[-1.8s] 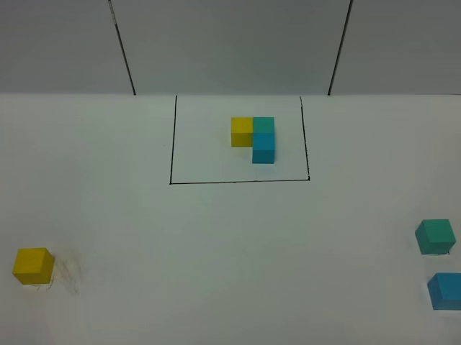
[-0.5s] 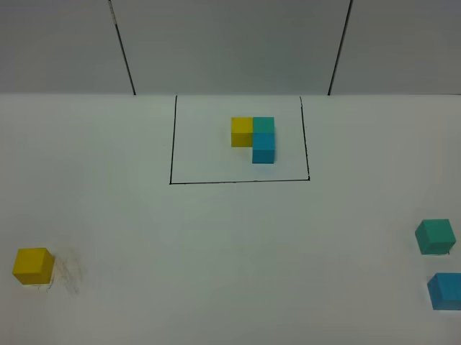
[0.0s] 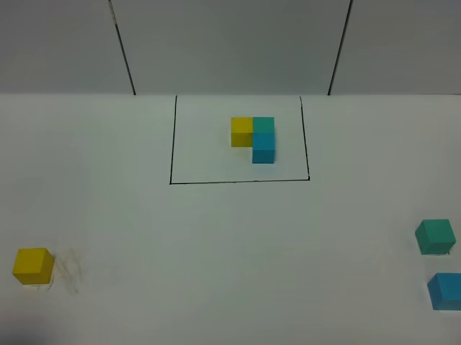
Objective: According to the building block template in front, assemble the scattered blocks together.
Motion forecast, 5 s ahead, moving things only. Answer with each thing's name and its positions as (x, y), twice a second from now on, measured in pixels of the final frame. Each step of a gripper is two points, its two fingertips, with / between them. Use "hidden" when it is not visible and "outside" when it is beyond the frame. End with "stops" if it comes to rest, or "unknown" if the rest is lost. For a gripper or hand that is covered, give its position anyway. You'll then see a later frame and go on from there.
yellow cube: (33, 266) (33, 266) (32, 265) (31, 264) (60, 253) (182, 209) (250, 218) (247, 227) (243, 235) stops
left gripper: outside outside outside outside (45, 258)/(72, 249) (188, 222)/(180, 198) (258, 229)/(254, 204) (261, 227)/(253, 200) (264, 225)/(252, 195) (149, 140)/(151, 116) (77, 88)/(89, 68)

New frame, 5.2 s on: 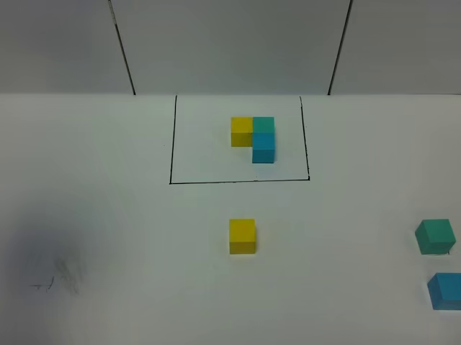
right gripper: outside outside outside outside outside outside outside outside (426, 194)/(460, 188) (415, 215)/(460, 210) (410, 230)/(460, 224)

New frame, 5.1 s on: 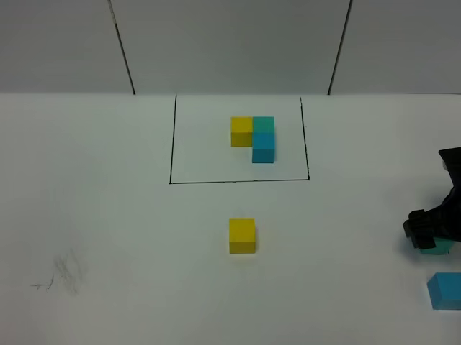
yellow cube: (243, 236) (243, 236) (243, 236) (243, 236) (243, 236) (243, 236) (241, 236) (237, 234) (233, 233) stops
green cube: (435, 236) (436, 235) (364, 222) (292, 220) (282, 224) (278, 226) (270, 226) (264, 227) (259, 229) stops
right gripper: (409, 234)/(460, 227) (424, 240)/(448, 229) (365, 237)/(375, 211) (295, 233)/(299, 207) (285, 236)/(287, 210) (282, 238)/(282, 212) (275, 238)/(274, 212) (269, 239)/(268, 214) (264, 240)/(262, 215) (283, 228)/(296, 203) (311, 211)/(343, 187)

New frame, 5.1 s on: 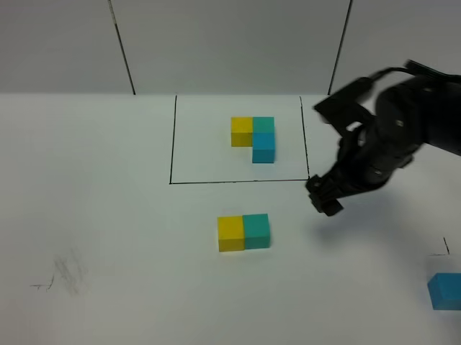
blue cube: (447, 291) (447, 291) (447, 291) (447, 291) (446, 291) (423, 285) (370, 288) (311, 294) (269, 291) (264, 275) (265, 268)
right gripper: (318, 207)/(354, 183) (387, 253)/(443, 245) (407, 272)/(460, 268) (415, 285)/(460, 282) (428, 291)/(460, 288) (408, 287)/(439, 283) (354, 290)/(386, 287) (294, 294)/(327, 294) (252, 291)/(285, 290) (248, 276)/(280, 274) (249, 269)/(280, 266)

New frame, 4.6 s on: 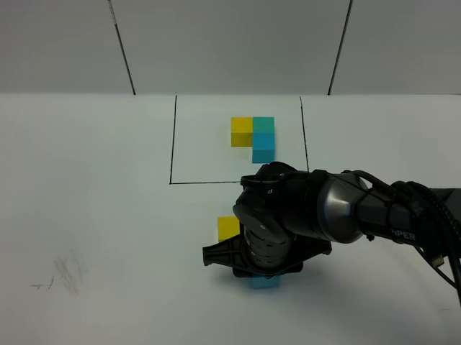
blue cube: (265, 270) (264, 267) (259, 264) (255, 261) (255, 257) stops
right gripper: (249, 272)/(281, 269) (248, 268)/(280, 265) (244, 265)/(275, 263) (239, 262)/(270, 260) (240, 259)/(271, 258) (241, 257)/(272, 257) (241, 257)/(272, 256) (224, 262)/(284, 258) (261, 215)/(328, 201) (354, 142)/(421, 126) outside

